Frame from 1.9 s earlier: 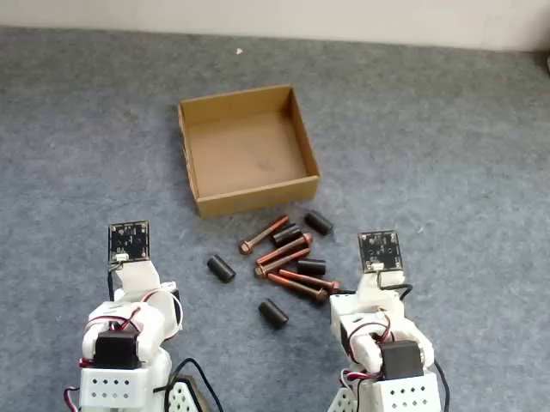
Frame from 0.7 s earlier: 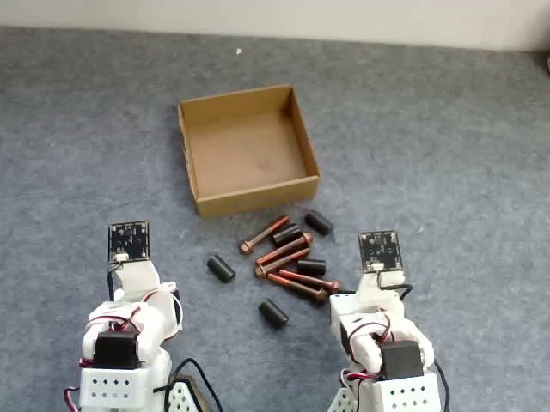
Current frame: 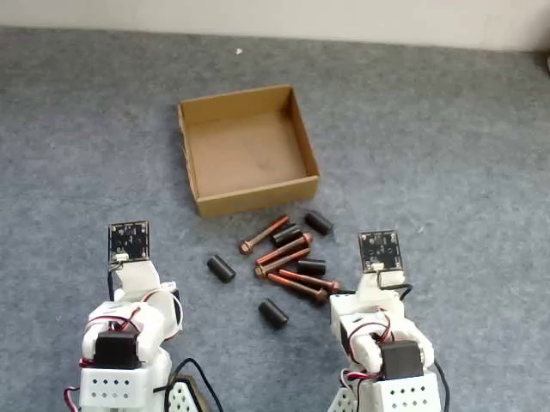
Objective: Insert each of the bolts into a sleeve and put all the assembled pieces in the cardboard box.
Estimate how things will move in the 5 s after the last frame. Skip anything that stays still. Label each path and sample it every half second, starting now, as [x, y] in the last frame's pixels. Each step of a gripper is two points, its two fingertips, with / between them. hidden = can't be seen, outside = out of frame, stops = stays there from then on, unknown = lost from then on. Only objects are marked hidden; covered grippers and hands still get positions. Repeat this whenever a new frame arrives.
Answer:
left gripper: [144, 283]/[153, 283] [144, 283]/[153, 283] [144, 283]/[153, 283] [144, 283]/[153, 283] [144, 283]/[153, 283] [144, 283]/[153, 283] [144, 283]/[153, 283] [145, 278]/[153, 278] [148, 250]/[156, 252] [169, 215]/[176, 221] [241, 243]/[246, 251]
right gripper: [349, 291]/[357, 290] [357, 285]/[366, 284] [364, 257]/[373, 254] [328, 228]/[343, 222] [315, 228]/[334, 219] [311, 230]/[331, 219] [323, 228]/[339, 220] [347, 223]/[363, 220] [386, 235]/[402, 238] [419, 245]/[435, 252] [443, 255]/[456, 264]

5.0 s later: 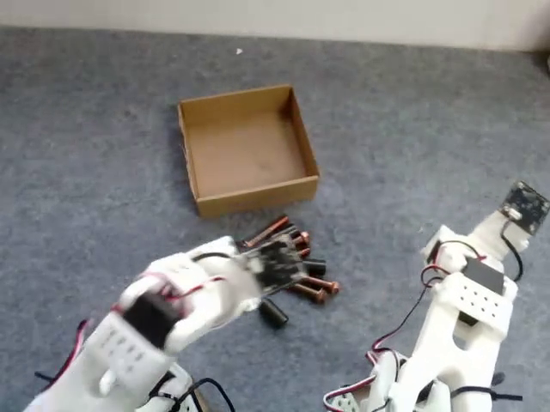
black sleeve: hidden hidden hidden hidden hidden hidden hidden hidden hidden [296, 213] [266, 235]
copper bolt: [298, 288] hidden hidden hidden hidden hidden hidden hidden hidden [200, 190] [226, 196]
left gripper: [241, 243]/[246, 251] [268, 279]/[271, 296] [282, 275]/[284, 294] [289, 274]/[289, 295] [290, 277]/[289, 296] [294, 282]/[291, 293] [287, 272]/[287, 282] [245, 235]/[252, 240] [203, 199]/[217, 199] [182, 176]/[202, 172] [209, 182]/[228, 180]
right gripper: [443, 255]/[456, 264] [475, 270]/[486, 282] [476, 270]/[488, 283] [477, 270]/[488, 283] [477, 270]/[488, 283] [477, 270]/[488, 283] [484, 262]/[496, 275] [418, 239]/[432, 244] [352, 216]/[368, 214] [285, 215]/[306, 206] [255, 235]/[274, 224]

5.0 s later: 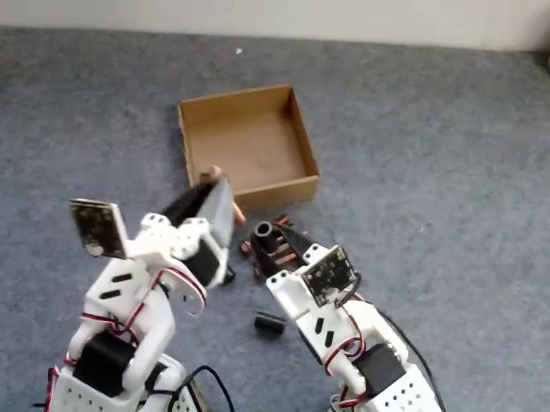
black sleeve: [266, 235] [267, 231] [268, 230] [267, 231] [267, 231] [266, 233] [264, 235] [276, 230] [292, 223] [301, 218] [307, 216]
copper bolt: [224, 195] [253, 213] [255, 205] [250, 201] [255, 201] [259, 215] [263, 228] [276, 226] [292, 219] [301, 214] [307, 211]
left gripper: [207, 181]/[226, 179] [236, 198]/[255, 195] [239, 188]/[258, 186] [234, 184]/[253, 181] [239, 185]/[259, 183] [243, 201]/[270, 207] [247, 216]/[280, 230] [217, 220]/[246, 230] [174, 220]/[195, 223] [161, 227]/[176, 227] [160, 236]/[170, 236]
right gripper: [254, 235]/[274, 224] [257, 232]/[274, 220] [257, 231]/[274, 219] [257, 232]/[274, 220] [257, 231]/[273, 219] [257, 232]/[274, 219] [256, 232]/[274, 220] [266, 227]/[286, 215] [280, 219]/[302, 208] [289, 216]/[311, 206] [296, 214]/[318, 206]

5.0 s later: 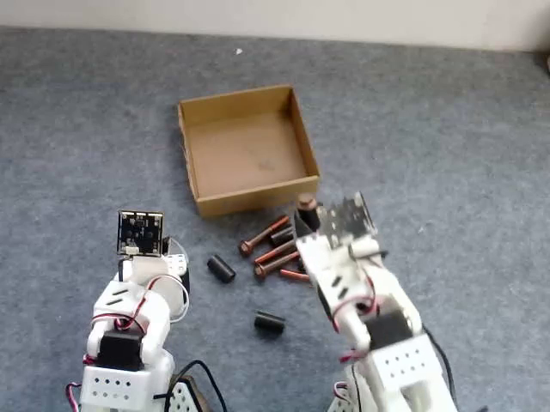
black sleeve: [308, 215] [284, 166] [271, 139] hidden [282, 155] stops
copper bolt: [308, 210] [283, 161] [272, 139] [277, 145] stops
left gripper: [160, 237]/[169, 237] [159, 236]/[169, 236] [159, 235]/[168, 235] [159, 235]/[168, 235] [159, 235]/[168, 235] [159, 235]/[168, 235] [159, 235]/[168, 235] [159, 235]/[168, 235] [160, 235]/[170, 236] [166, 228]/[181, 235] [209, 237]/[222, 252]
right gripper: [297, 214]/[318, 206] [274, 163]/[293, 156] [262, 136]/[285, 128] [277, 155]/[305, 144] [296, 216]/[321, 203] [300, 262]/[322, 247] [303, 274]/[320, 259] [305, 274]/[318, 259] [344, 246]/[359, 239] [395, 254]/[412, 255] [421, 264]/[437, 270]

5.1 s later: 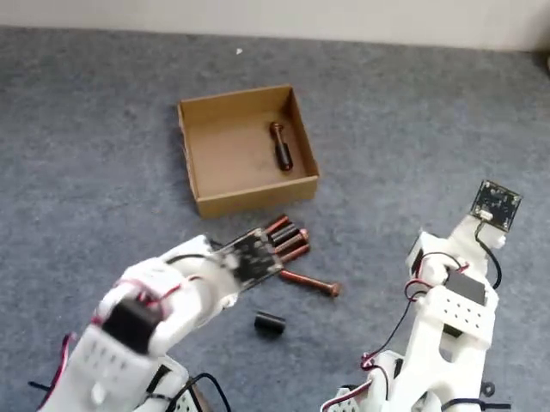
black sleeve: hidden hidden hidden hidden hidden hidden hidden [335, 194] [308, 198] [263, 205] [260, 208]
copper bolt: [310, 282] [310, 282] [310, 282] hidden hidden hidden hidden [214, 186] [220, 185] [230, 182] [237, 183]
left gripper: [219, 240]/[232, 257] [258, 254]/[264, 273] [297, 269]/[296, 290] [301, 269]/[301, 286] [305, 269]/[305, 283] [309, 269]/[310, 279] [265, 231]/[273, 237] [221, 194]/[236, 195] [208, 178]/[226, 175] [216, 174]/[235, 170] [222, 175]/[241, 171]
right gripper: [425, 265]/[441, 272] [425, 265]/[441, 272] [425, 265]/[441, 272] [426, 265]/[442, 272] [427, 265]/[443, 272] [428, 265]/[443, 272] [385, 237]/[402, 239] [343, 208]/[361, 206] [298, 201]/[318, 195] [253, 208]/[273, 199] [250, 212]/[269, 201]

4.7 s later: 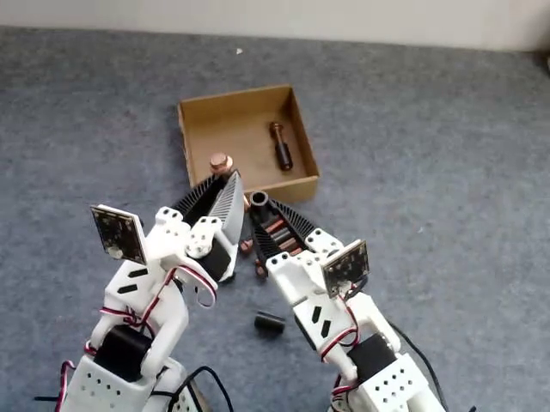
black sleeve: [260, 205] [260, 209] [259, 213] [259, 214] [261, 215] [267, 220] [279, 223] [302, 211] [290, 157] [267, 147] [247, 154]
copper bolt: [233, 182] [239, 184] [244, 185] [245, 185] [253, 193] [264, 209] [280, 221] [303, 207] [291, 153] [269, 143] [251, 149]
left gripper: [218, 174]/[237, 170] [224, 175]/[244, 172] [229, 176]/[249, 173] [230, 175]/[251, 173] [234, 182]/[254, 182] [214, 192]/[241, 196] [190, 205]/[219, 210] [159, 223]/[168, 223] [158, 234]/[168, 234] [156, 234]/[166, 234] [133, 238]/[142, 237]
right gripper: [250, 209]/[270, 199] [250, 214]/[269, 203] [250, 218]/[268, 206] [249, 219]/[267, 208] [251, 220]/[269, 209] [257, 222]/[276, 211] [268, 223]/[288, 213] [292, 212]/[312, 206] [280, 157]/[300, 152] [264, 133]/[287, 128] [258, 155]/[285, 146]

